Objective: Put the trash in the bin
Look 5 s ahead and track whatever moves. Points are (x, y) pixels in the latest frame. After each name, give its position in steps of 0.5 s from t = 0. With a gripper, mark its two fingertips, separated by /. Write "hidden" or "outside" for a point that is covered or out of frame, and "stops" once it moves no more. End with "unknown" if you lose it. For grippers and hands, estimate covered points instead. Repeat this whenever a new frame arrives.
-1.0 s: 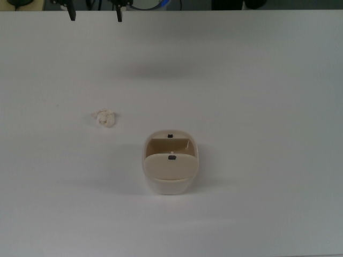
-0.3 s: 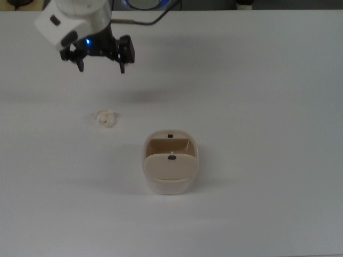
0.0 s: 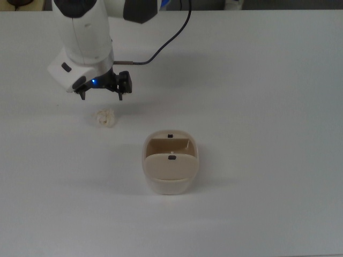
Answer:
crumpled white paper ball: (105, 118) (105, 118) (104, 118) (112, 115) (144, 116) hidden hidden hidden hidden hidden hidden
black two-finger robot gripper: (84, 100)/(121, 100) (84, 114)/(118, 114) (91, 117)/(114, 117) (104, 119)/(121, 118) (138, 128)/(159, 124) (144, 138)/(176, 132) (129, 101)/(170, 96) (108, 48)/(152, 50) (103, 28)/(149, 30) (98, 27)/(143, 30) (95, 27)/(140, 30)

